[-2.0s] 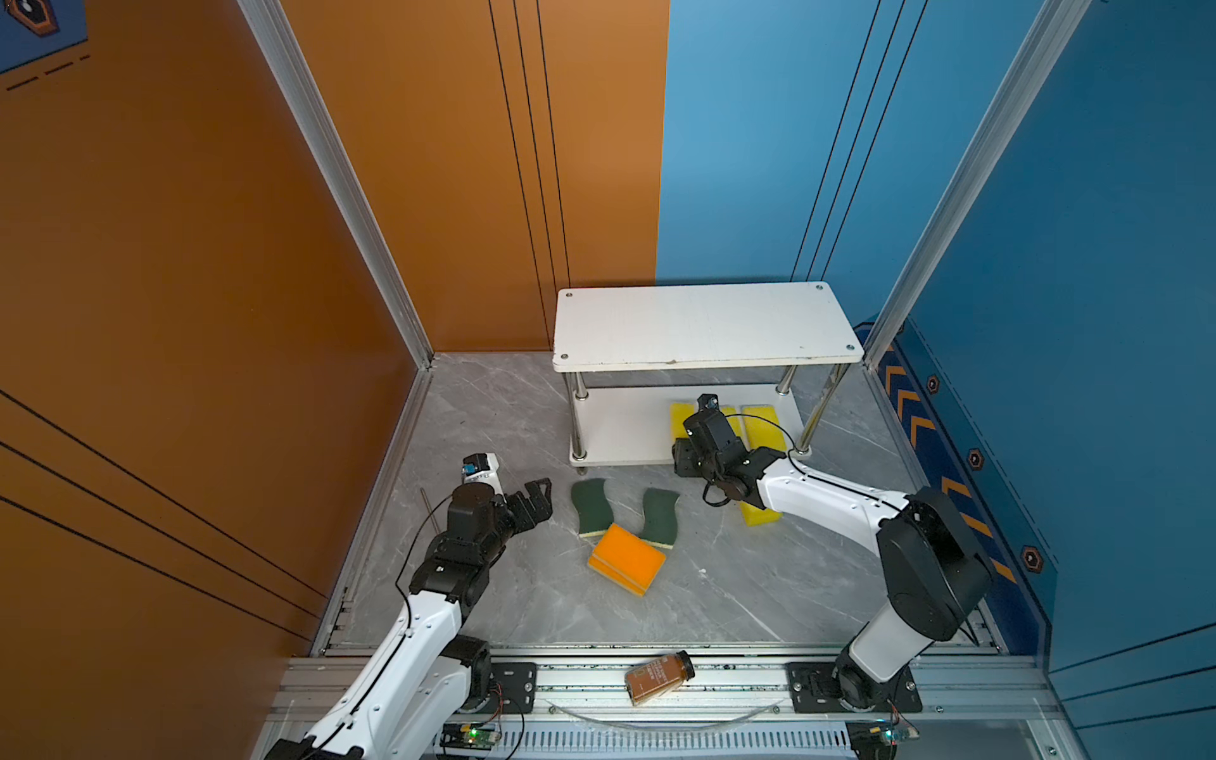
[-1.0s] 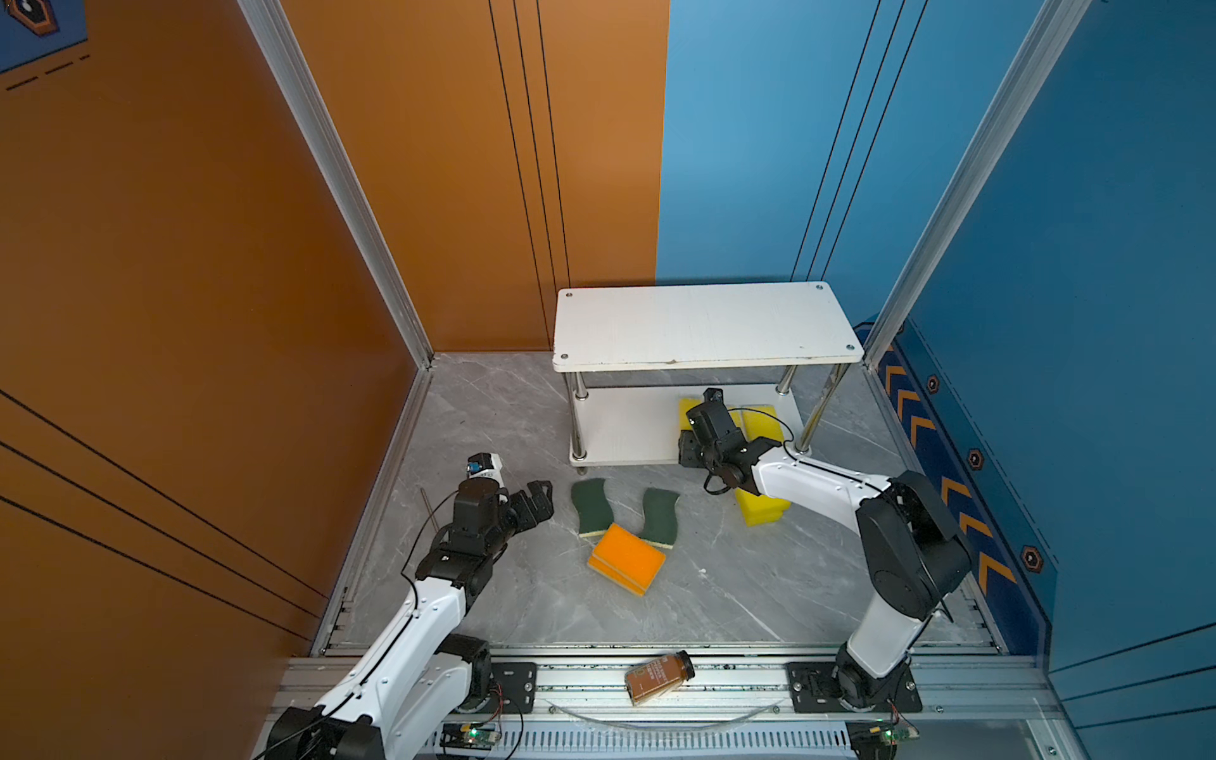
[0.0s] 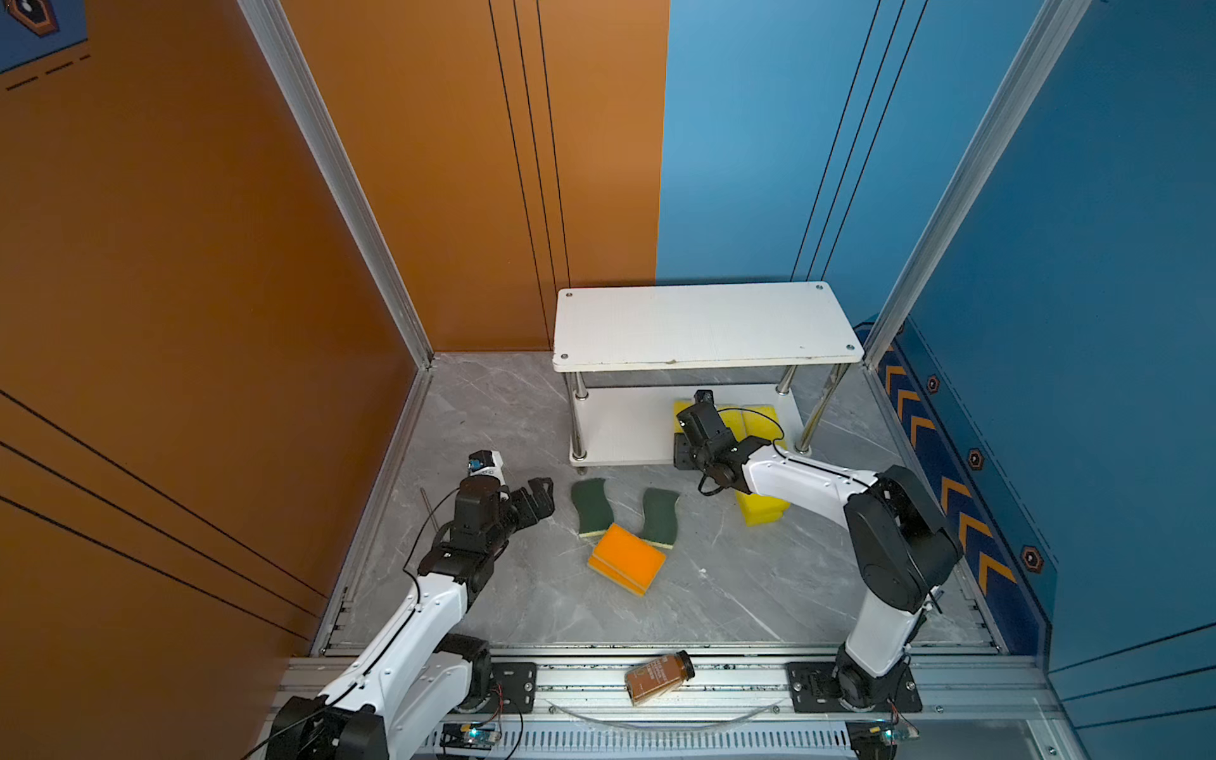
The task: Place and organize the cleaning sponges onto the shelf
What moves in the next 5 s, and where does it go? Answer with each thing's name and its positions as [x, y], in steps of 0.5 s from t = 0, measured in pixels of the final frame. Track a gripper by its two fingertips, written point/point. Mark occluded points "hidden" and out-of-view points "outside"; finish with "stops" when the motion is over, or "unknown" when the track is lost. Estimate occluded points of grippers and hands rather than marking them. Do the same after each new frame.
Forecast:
robot's right gripper: [678, 444]/[705, 445] [680, 445]/[708, 446] [680, 445]/[711, 445] [680, 445]/[712, 445] [677, 431]/[716, 430] [699, 466]/[746, 462] [780, 478]/[827, 495] [768, 493]/[812, 512] [761, 479]/[805, 499] [751, 480]/[795, 498] [716, 497]/[762, 505]

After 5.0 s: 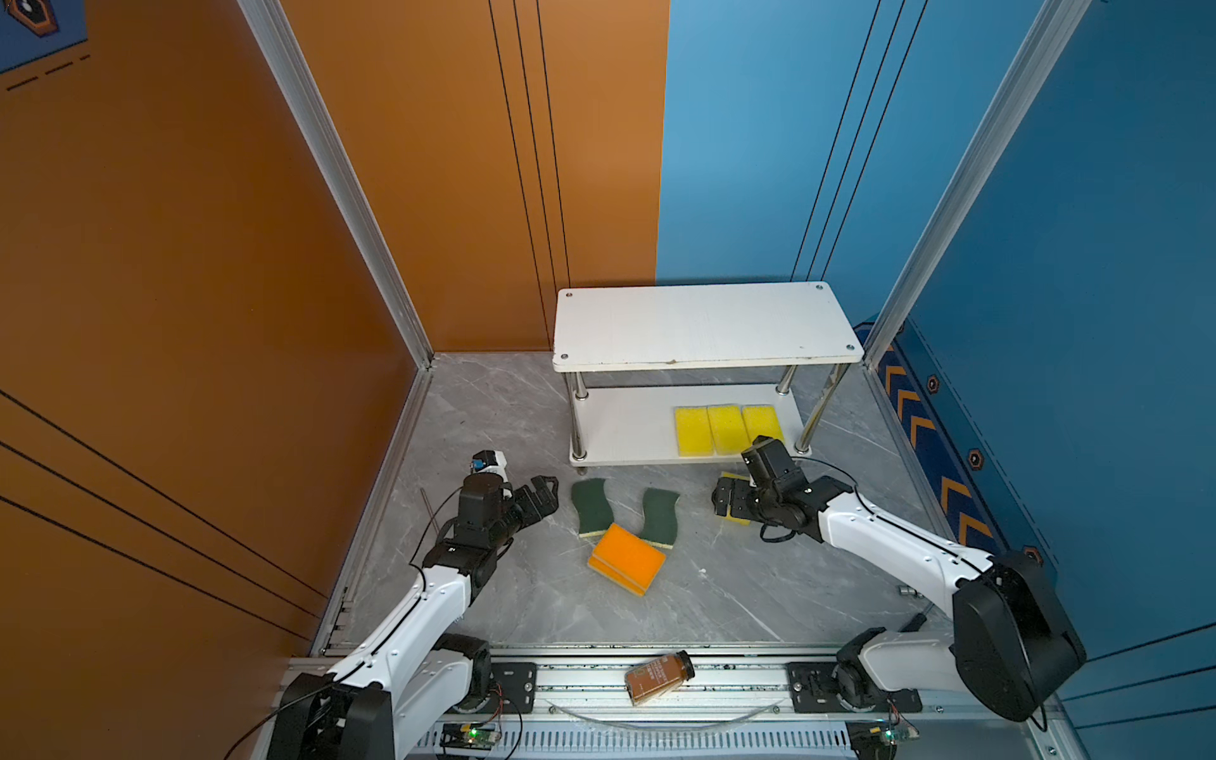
robot's right gripper: [716, 497]/[762, 505] [704, 508]/[747, 510] [735, 480]/[781, 485] [719, 493]/[760, 488] [704, 512]/[744, 496] [700, 518]/[740, 503] [706, 511]/[748, 500] stops

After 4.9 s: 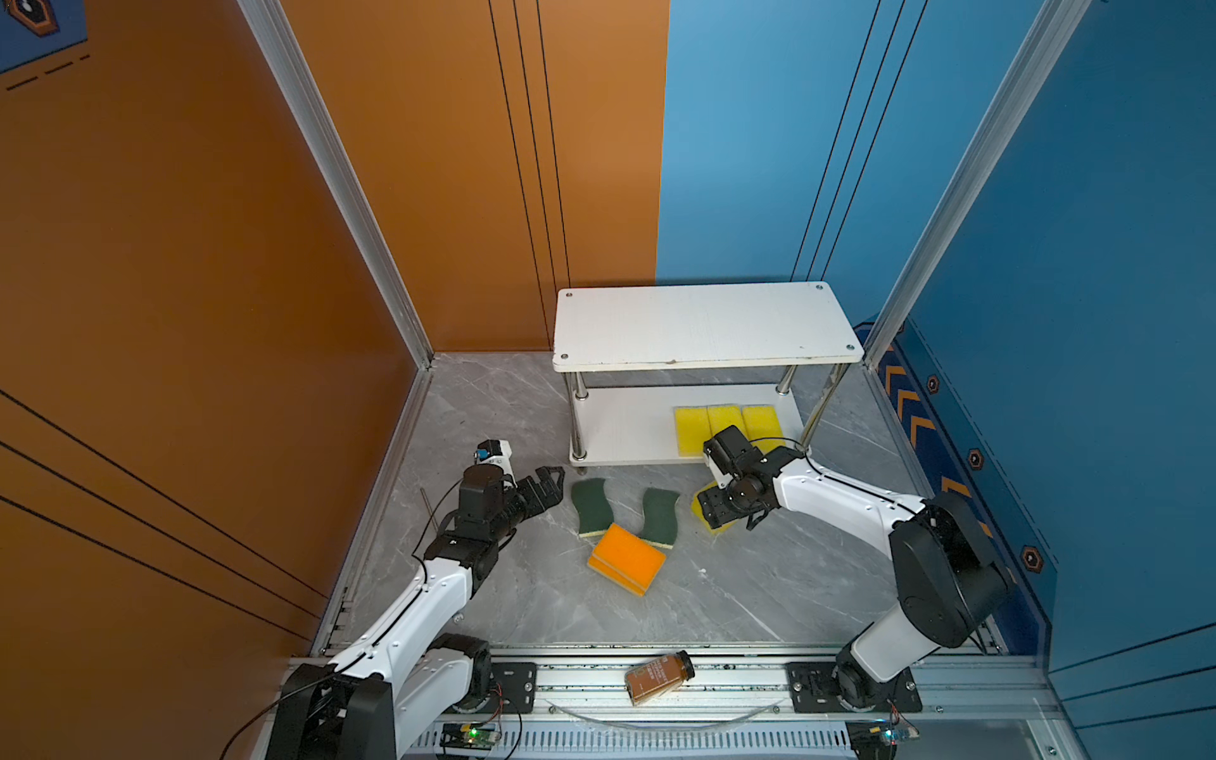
yellow sponge: [716, 503] [718, 497] [711, 480] [662, 464] [640, 444] hidden hidden hidden hidden hidden hidden
robot's right gripper: [706, 515]/[741, 502] [713, 510]/[741, 500] [703, 489]/[730, 482] [644, 471]/[672, 467] [624, 452]/[653, 451] [639, 441]/[668, 444] stops

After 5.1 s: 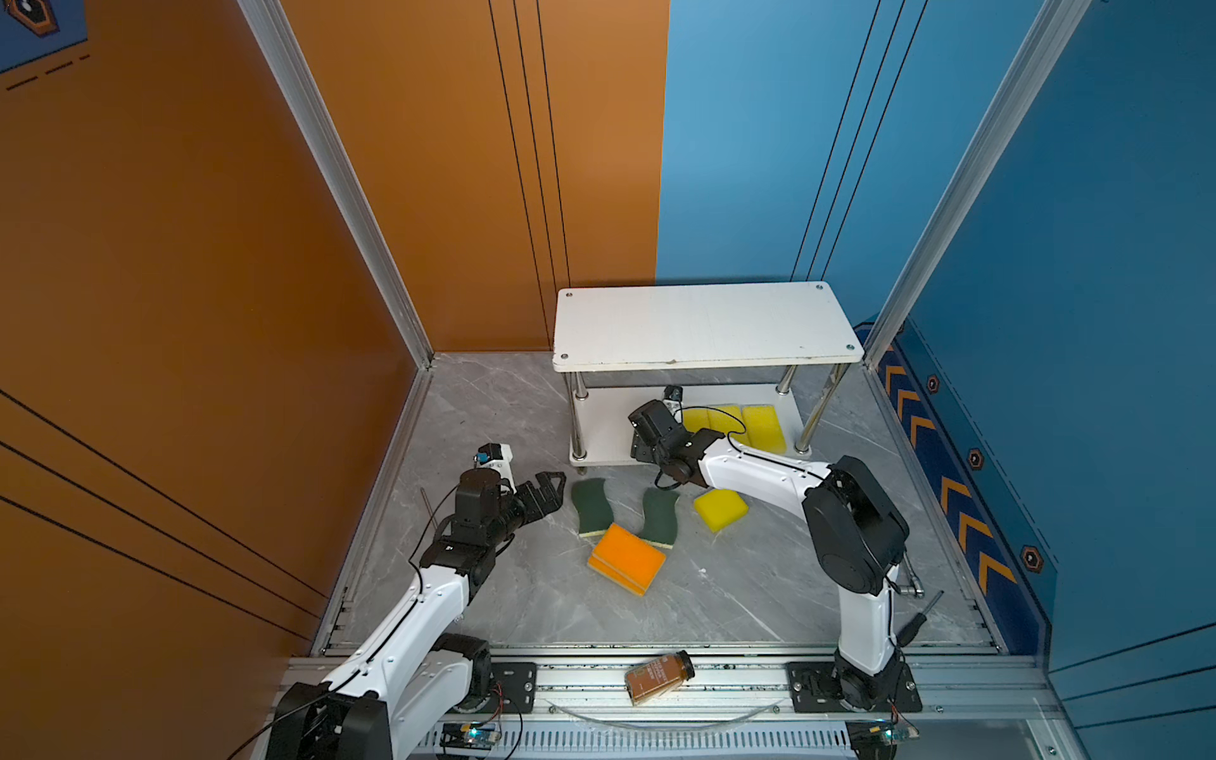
robot's left gripper: [528, 491]/[564, 477] [528, 491]/[564, 477] [528, 491]/[564, 477] [528, 491]/[564, 477] [547, 493]/[584, 488] [611, 487]/[650, 511] [660, 495]/[695, 526] [697, 495]/[730, 529] [710, 501]/[742, 534] stops
robot's right gripper: [641, 436]/[674, 441] [640, 435]/[675, 440] [634, 435]/[673, 440] [641, 437]/[687, 436] [711, 453]/[758, 460] [741, 464]/[785, 480] [723, 482]/[764, 497] [755, 477]/[792, 500] [762, 478]/[798, 503] stops

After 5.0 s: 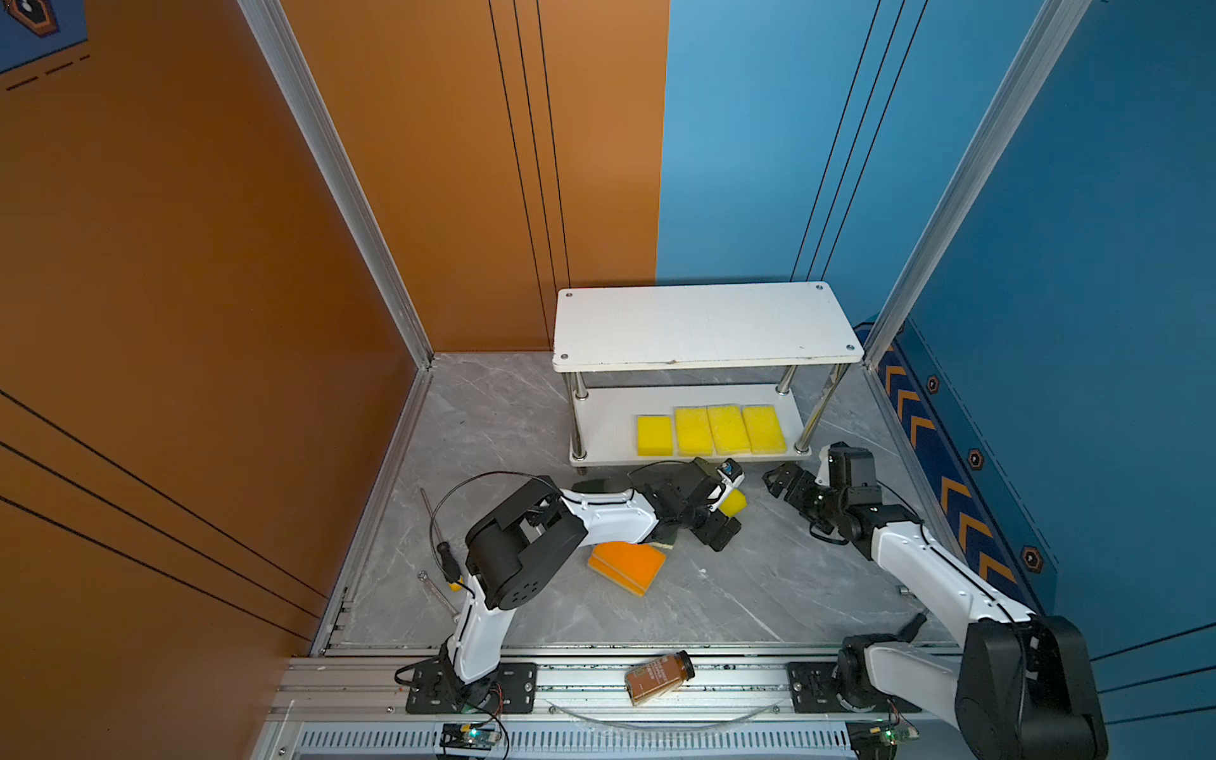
robot's left gripper: [708, 500]/[739, 530] [703, 497]/[735, 527] [706, 499]/[734, 525] [702, 496]/[736, 528] [703, 491]/[737, 524] [694, 488]/[730, 518] stops

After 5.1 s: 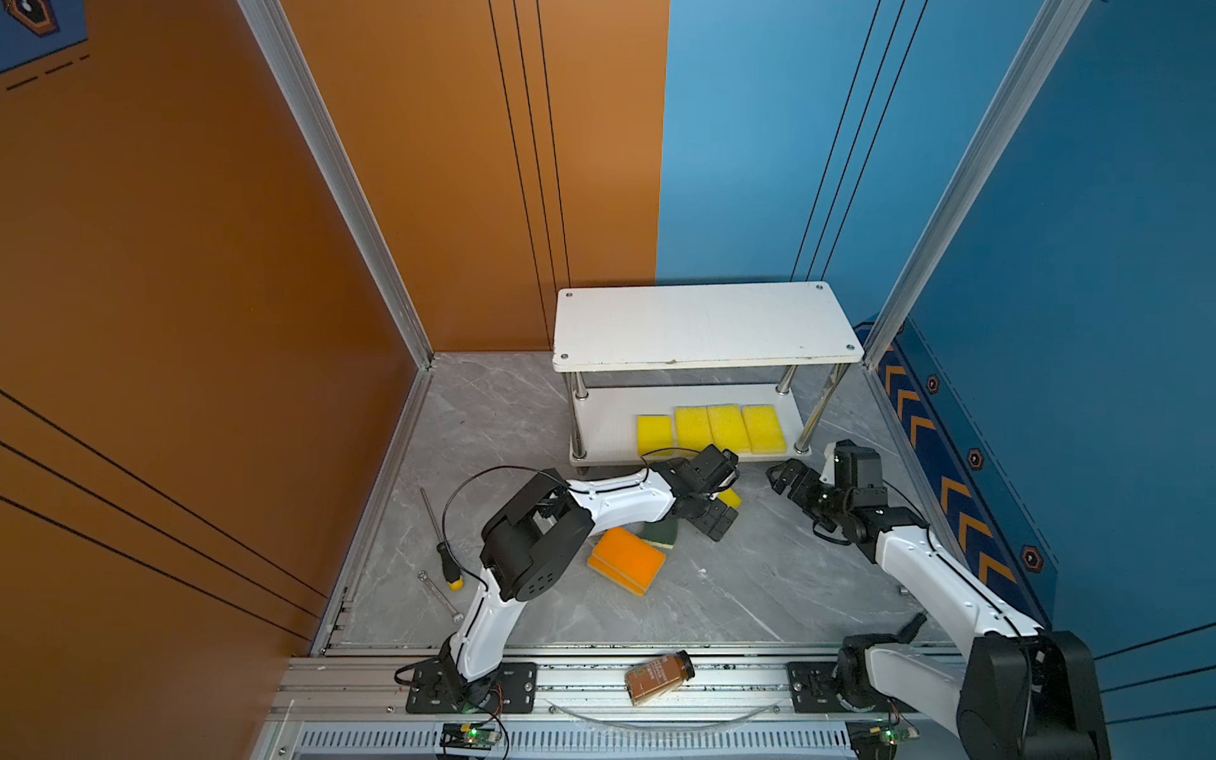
yellow sponge: [716, 498] [717, 497] [719, 495] [717, 489] [702, 474] [679, 457] hidden [642, 475] stops
robot's left gripper: [690, 494]/[725, 522] [692, 492]/[727, 520] [697, 499]/[723, 520] [698, 492]/[724, 514] [682, 490]/[710, 512] [652, 467]/[687, 485] [606, 453]/[643, 460] [593, 455]/[631, 459] [597, 467]/[644, 478] [613, 475]/[655, 498] [605, 480]/[647, 502]
robot's right gripper: [770, 473]/[804, 500] [771, 472]/[805, 499] [772, 471]/[806, 498] [772, 471]/[806, 498] [772, 471]/[806, 498] [768, 470]/[802, 497] [765, 471]/[800, 496] [765, 471]/[799, 497] [762, 472]/[797, 497] [723, 474]/[757, 492] [665, 482]/[696, 489]

